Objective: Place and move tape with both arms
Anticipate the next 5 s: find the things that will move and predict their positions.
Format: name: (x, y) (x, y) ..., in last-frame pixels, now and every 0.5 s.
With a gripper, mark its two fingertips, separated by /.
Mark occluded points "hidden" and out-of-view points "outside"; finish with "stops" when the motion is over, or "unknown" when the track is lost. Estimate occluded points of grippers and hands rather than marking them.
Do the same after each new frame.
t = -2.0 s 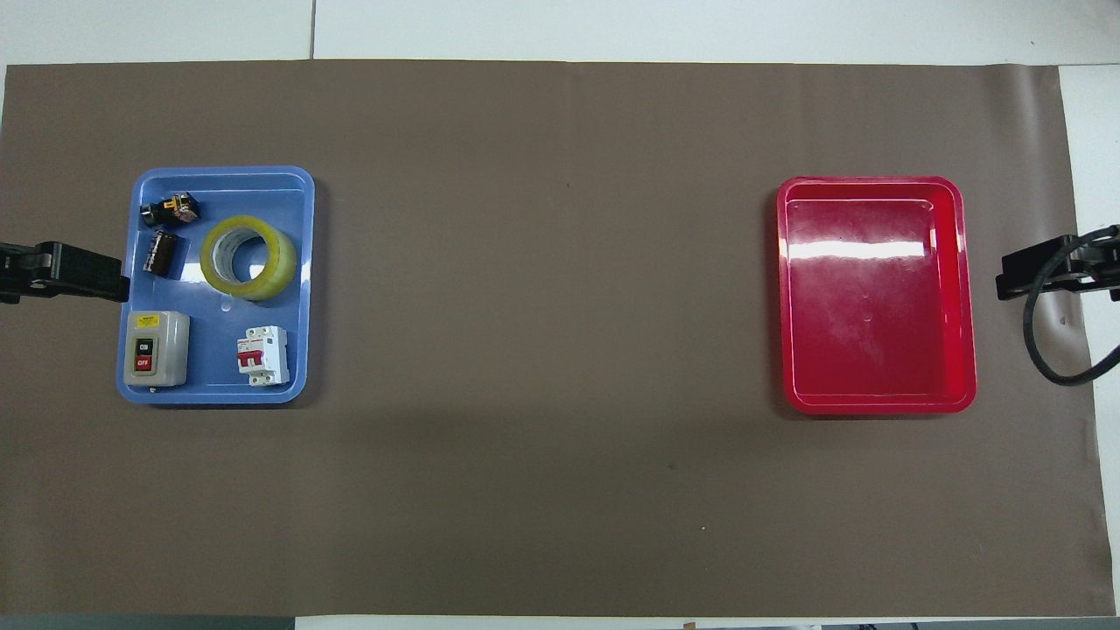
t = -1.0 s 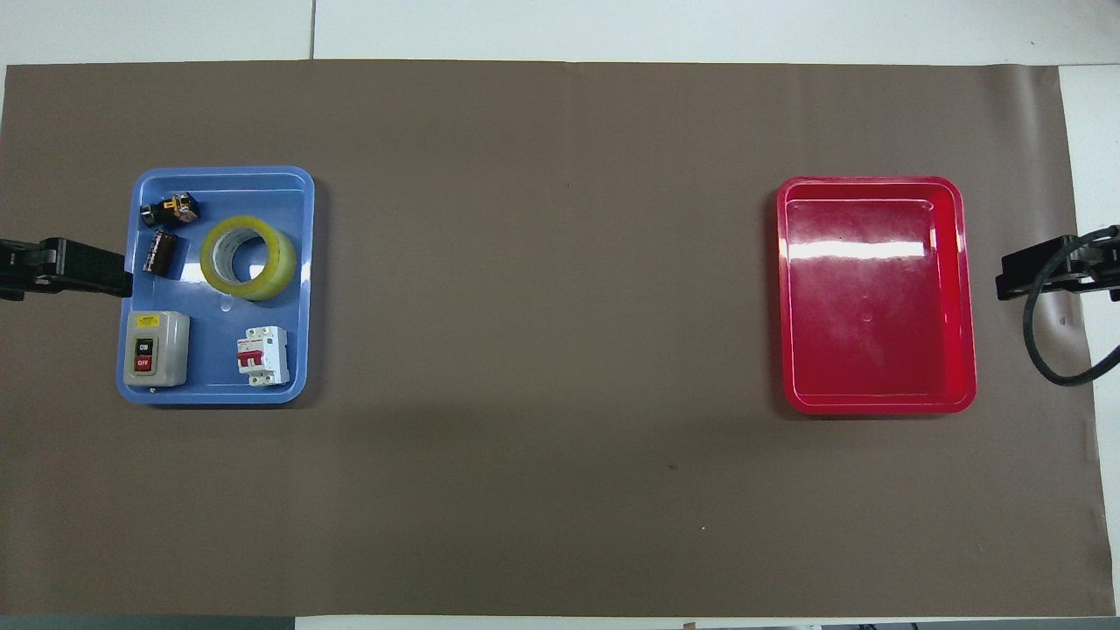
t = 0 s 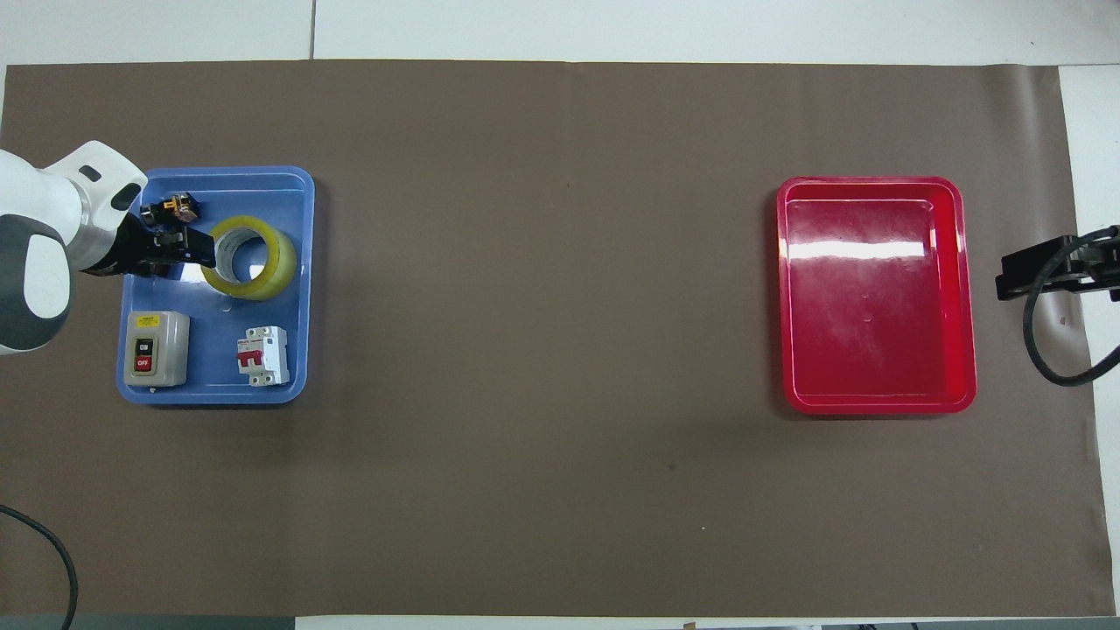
yellow tape roll: (249, 257) (249, 257) (250, 259) (286, 232) (431, 231) (576, 271) (590, 282) stops
robot's left gripper: (202, 255)/(141, 265) (223, 257)/(175, 266) (218, 261)/(202, 264) (207, 232)/(191, 235) (416, 235)/(401, 241) (567, 287)/(554, 294) (567, 282)/(548, 291) (551, 245)/(495, 278) (355, 208)/(282, 242) (171, 241)/(81, 255) (123, 296)/(19, 305)
robot's right gripper: (1116, 287)/(1008, 287) (1116, 287)/(1008, 287) (1116, 287)/(1008, 287) (1116, 287)/(1008, 287) (1116, 287)/(1008, 287) (1116, 287)/(1008, 287) (1108, 281)/(1003, 284) (1106, 278)/(1002, 288) (1026, 263)/(928, 280) (743, 242)/(666, 256) (647, 261)/(587, 278)

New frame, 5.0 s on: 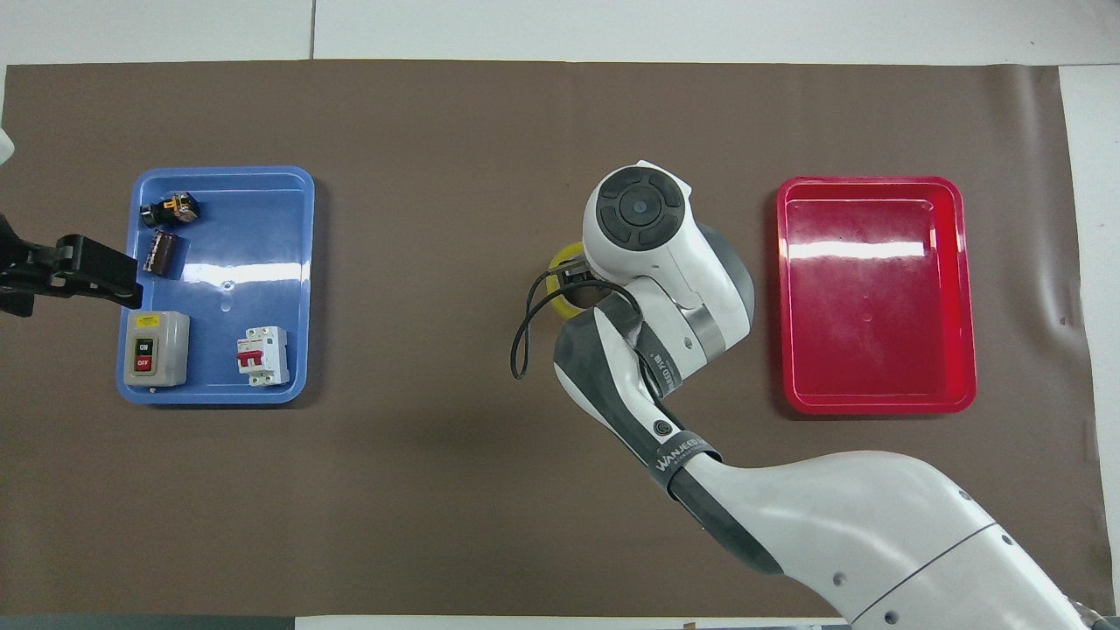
yellow tape roll: (586, 283) (586, 284) (593, 294) (655, 267) (868, 278) (882, 308) (875, 304) stops
robot's left gripper: (125, 293)/(21, 302) (138, 327)/(36, 335) (133, 306)/(31, 314) (133, 302)/(31, 310) (143, 292)/(44, 301) (141, 292)/(41, 301) (140, 294)/(40, 303) (133, 294)/(32, 304) stops
robot's right gripper: (648, 260)/(586, 276) (652, 273)/(596, 294) (635, 281)/(614, 289) (691, 256)/(676, 262) (907, 259)/(893, 267) (914, 287)/(902, 294) (905, 285)/(892, 292) (908, 271)/(884, 283) (1007, 226)/(926, 238) outside/(1039, 242) outside/(1035, 263)

